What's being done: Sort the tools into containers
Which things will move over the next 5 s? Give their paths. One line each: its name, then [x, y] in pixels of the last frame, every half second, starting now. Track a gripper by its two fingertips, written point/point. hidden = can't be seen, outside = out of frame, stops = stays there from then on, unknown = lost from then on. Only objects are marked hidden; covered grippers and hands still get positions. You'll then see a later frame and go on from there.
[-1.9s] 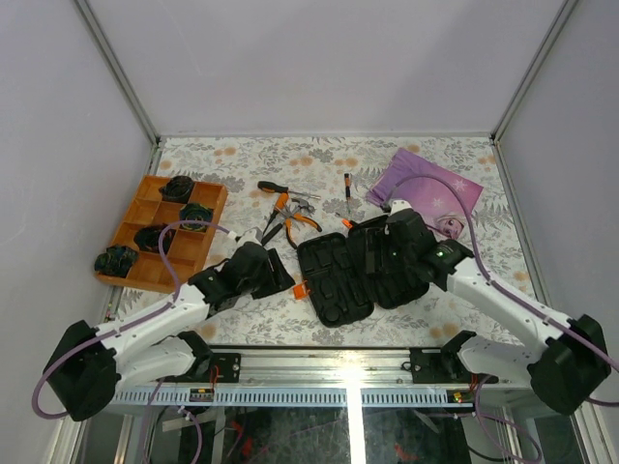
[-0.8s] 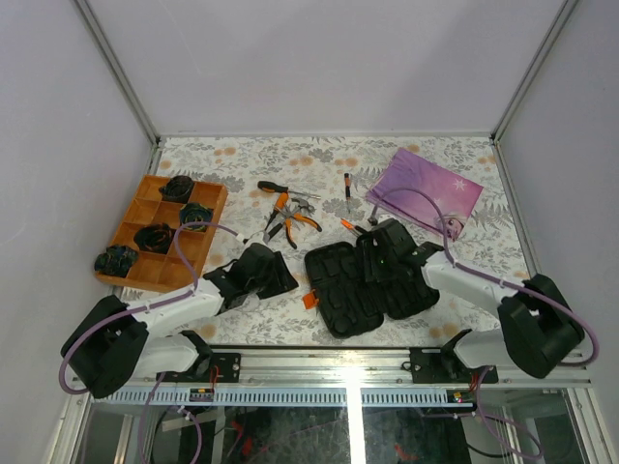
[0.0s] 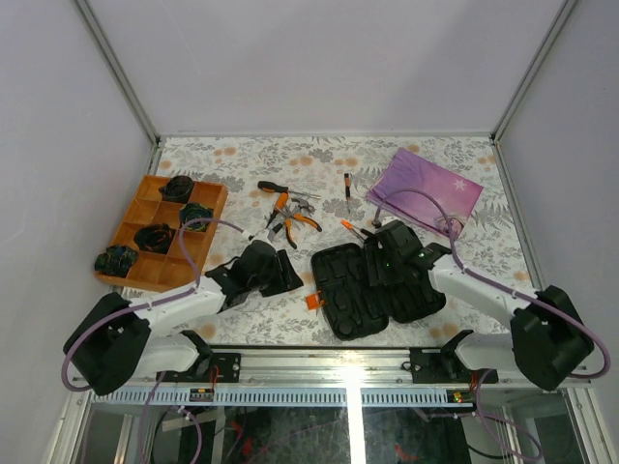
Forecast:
black tool case: [378, 283] [377, 285] [372, 293] [374, 291] [363, 295] [363, 295] [364, 303] [357, 302] [350, 300] [342, 298] [342, 298]
robot's left gripper: [288, 286]/[302, 282] [299, 277]/[314, 273] [304, 277]/[313, 275] [306, 273]/[310, 272] [298, 269]/[301, 268] [299, 271]/[304, 270] [309, 265]/[311, 264] [292, 267]/[294, 266] [284, 263]/[287, 262] [264, 252]/[274, 248] [271, 225]/[281, 219]
robot's right gripper: [369, 279]/[387, 275] [365, 275]/[380, 272] [359, 281]/[374, 281] [368, 272]/[390, 270] [372, 272]/[395, 269] [370, 272]/[393, 270] [375, 270]/[399, 268] [381, 271]/[406, 269] [385, 262]/[411, 261] stops

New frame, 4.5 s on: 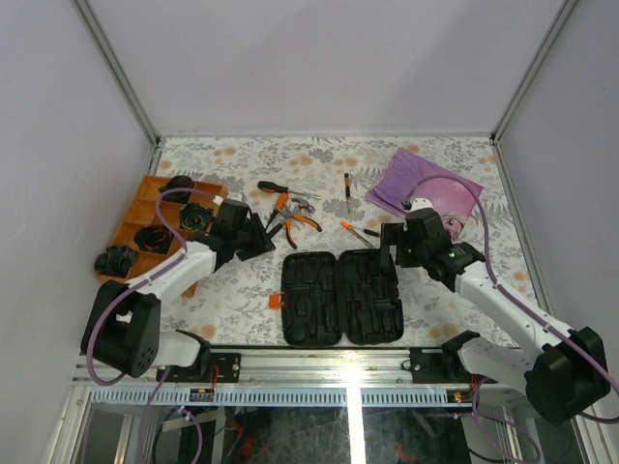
orange-handled pliers: [296, 221] [295, 221] [295, 221] [294, 219] [294, 208] [290, 206] [288, 207] [297, 234] [306, 263] [317, 275] [321, 277]
robot's left gripper: [262, 250]/[273, 245] [272, 224]/[283, 219] [278, 229]/[288, 225] [282, 229]/[285, 228] [282, 217]/[285, 216] [279, 211]/[282, 210] [280, 216]/[283, 215] [290, 238]/[293, 237] [300, 268]/[303, 269] [311, 279]/[314, 280] [315, 282]/[318, 282]
robot's right gripper: [380, 255]/[409, 253] [382, 259]/[412, 258] [383, 266]/[412, 265] [384, 267]/[413, 267] [396, 257]/[427, 260] [399, 253]/[430, 258] [394, 257]/[423, 261] [381, 272]/[409, 272] [369, 268]/[397, 266] [368, 265]/[388, 261] [370, 267]/[377, 267]

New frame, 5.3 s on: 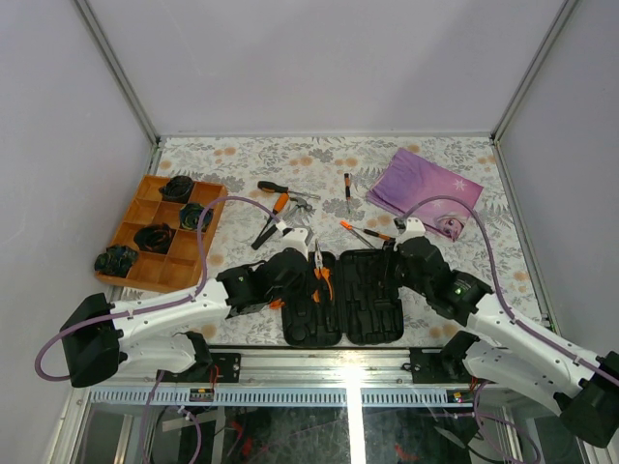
robot's right gripper: [367, 269]/[370, 269] [360, 276]/[360, 276] [333, 285]/[333, 285] [329, 287]/[330, 287] [337, 275]/[343, 274] [322, 277]/[331, 275] [320, 275]/[329, 272] [321, 276]/[331, 273] stops

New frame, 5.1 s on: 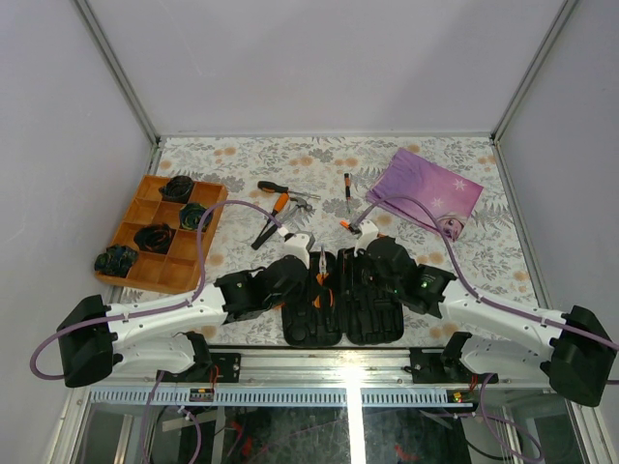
orange-handled pliers: [323, 283] [322, 281] [327, 278] [343, 270] [347, 273] [346, 276] [345, 277] [344, 279] [335, 288] [322, 299] [310, 307]
robot's left gripper: [317, 287]/[321, 288] [316, 286]/[319, 286] [313, 281]/[324, 283] [302, 273]/[323, 276] [278, 279]/[294, 277] [274, 285]/[286, 283] [277, 277]/[287, 275] [285, 273]/[287, 273] [277, 282]/[279, 281] stops
robot's right gripper: [324, 281]/[334, 278] [326, 281]/[330, 280] [331, 277]/[336, 276] [348, 270]/[352, 270] [351, 274]/[356, 273] [351, 277]/[356, 276] [348, 278]/[353, 277] [348, 280]/[353, 279] [347, 283]/[351, 281] [326, 298]/[330, 296] [309, 309]/[313, 307]

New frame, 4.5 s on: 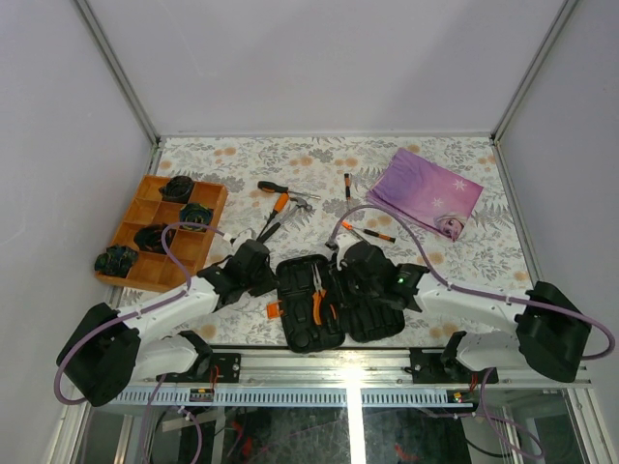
orange-handled pliers: [321, 300] [309, 307] [301, 309] stops
robot's right gripper: [325, 299]/[329, 297] [309, 309]/[313, 307] [304, 309]/[308, 307] [300, 304]/[304, 303] [298, 300]/[302, 299] [302, 296]/[312, 292] [297, 299]/[306, 295] [292, 296]/[301, 292] [290, 294]/[296, 291] [292, 293]/[292, 293] [290, 297]/[290, 297]

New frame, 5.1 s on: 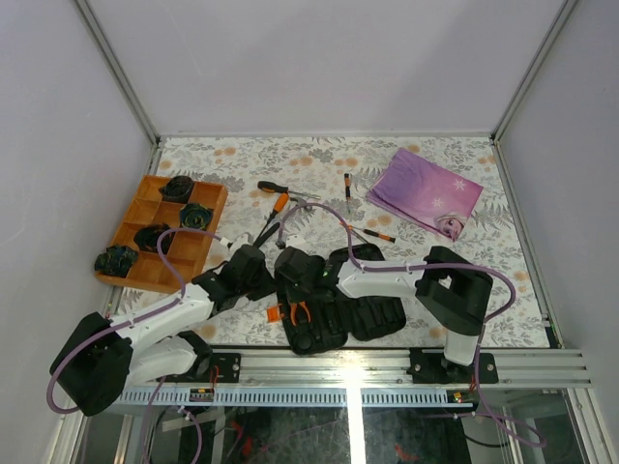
orange-handled pliers: [298, 306] [307, 313] [309, 315] [308, 314] [306, 313] [304, 307] [306, 299] [300, 304] stops
robot's left gripper: [277, 285]/[278, 285] [278, 286]/[279, 285] [275, 284]/[284, 280] [273, 295]/[282, 291] stops
robot's right gripper: [290, 297]/[290, 297] [298, 298]/[299, 298] [311, 307]/[317, 304] [305, 322]/[313, 318] [303, 320]/[307, 318] [301, 311]/[305, 309] [301, 302]/[304, 301] [294, 306]/[297, 306] [297, 297]/[308, 295] [306, 303]/[315, 298] [311, 306]/[316, 303]

